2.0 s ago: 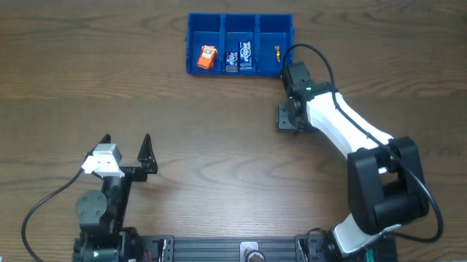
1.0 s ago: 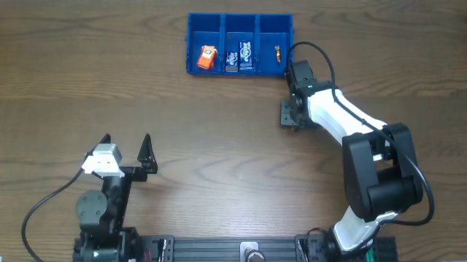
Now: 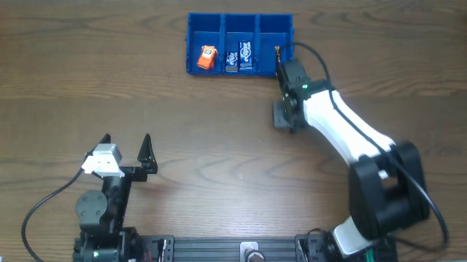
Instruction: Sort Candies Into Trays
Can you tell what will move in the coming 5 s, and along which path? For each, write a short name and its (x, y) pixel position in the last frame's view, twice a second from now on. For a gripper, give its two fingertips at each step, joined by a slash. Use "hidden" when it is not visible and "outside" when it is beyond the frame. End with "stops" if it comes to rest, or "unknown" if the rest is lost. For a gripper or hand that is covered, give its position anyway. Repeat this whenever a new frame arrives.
robot's right gripper: (285, 120)/(290, 120) (270, 28)/(276, 28) (272, 45)/(279, 45) (269, 48)/(286, 47) (308, 77)/(332, 79) (317, 114)/(337, 117) (315, 122)/(334, 124) (317, 118)/(334, 121) (316, 119)/(330, 122) (319, 120)/(325, 121) (300, 106)/(305, 106)

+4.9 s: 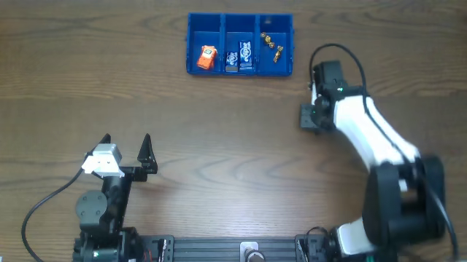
gold-wrapped candy: (278, 54) (278, 54) (278, 60) (277, 66) stops
robot's right gripper: (309, 118)/(314, 119) (281, 31)/(287, 31) (268, 42)/(273, 42) (269, 36)/(289, 37) (272, 35)/(310, 34) (352, 100)/(401, 106) (320, 125)/(361, 121) (315, 130)/(352, 127) (314, 134)/(351, 132) stops

